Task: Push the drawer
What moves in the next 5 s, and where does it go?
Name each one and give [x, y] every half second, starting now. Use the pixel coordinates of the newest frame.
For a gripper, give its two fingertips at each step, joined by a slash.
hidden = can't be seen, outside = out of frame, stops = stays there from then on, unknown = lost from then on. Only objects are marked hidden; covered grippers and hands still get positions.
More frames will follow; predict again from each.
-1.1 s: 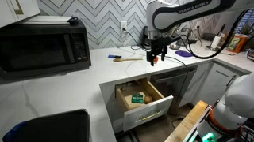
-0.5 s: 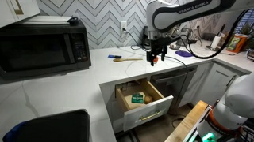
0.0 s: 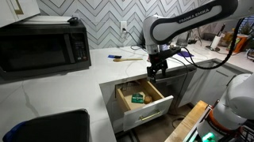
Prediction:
white drawer with gold handle: [144, 105] [144, 105] [144, 105] [143, 104] [142, 103] [139, 100] [136, 96] [134, 95] [133, 94] [132, 93] [130, 90]
gripper: [164, 76]/[155, 82] [166, 100]/[160, 104] [156, 112]/[156, 112] [146, 109]/[146, 109] [144, 107]/[144, 108] [142, 102]/[142, 102] [145, 96]/[145, 96] [142, 94]/[142, 94] [142, 93]/[142, 93] [140, 90]/[140, 90] [137, 87]/[137, 87]

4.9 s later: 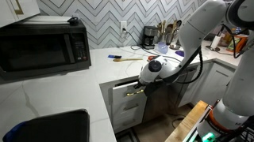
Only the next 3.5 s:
gripper: [138, 87]/[138, 87] [135, 86]/[135, 86] [134, 87]/[134, 87] [133, 87]/[133, 87] [139, 87]/[139, 87] [151, 94]/[151, 94] [153, 90]/[148, 92] [151, 91]/[142, 93]

